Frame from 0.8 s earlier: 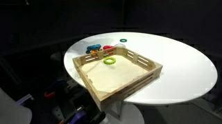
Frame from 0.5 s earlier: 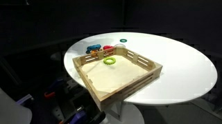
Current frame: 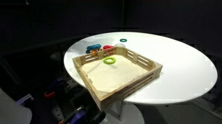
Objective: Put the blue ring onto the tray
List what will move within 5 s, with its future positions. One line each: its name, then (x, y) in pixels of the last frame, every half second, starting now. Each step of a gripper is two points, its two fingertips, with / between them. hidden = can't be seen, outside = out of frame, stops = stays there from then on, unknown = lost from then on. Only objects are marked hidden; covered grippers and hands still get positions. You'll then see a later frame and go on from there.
blue ring: (94, 47) (94, 47) (94, 47) (94, 47) (94, 47) (94, 47) (94, 47) (93, 48) (93, 48) (94, 45) (98, 41)
black robot gripper: outside outside outside (82, 16)/(92, 18) (86, 24)/(95, 26) (89, 31)/(97, 34) (92, 38)/(99, 42) (93, 45)/(98, 48) (94, 48)/(97, 50) (96, 45)/(98, 47) (99, 41)/(101, 43)

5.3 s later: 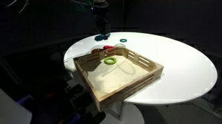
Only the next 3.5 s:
blue ring: (102, 37) (106, 41) (105, 50) (105, 61) (106, 70) stops
black robot gripper: (103, 37)/(106, 40) (107, 41)/(109, 44) (105, 51)/(107, 54) (102, 51)/(105, 57) (98, 49)/(103, 56) (88, 32)/(94, 37) (78, 16)/(85, 18) (73, 7)/(81, 8)

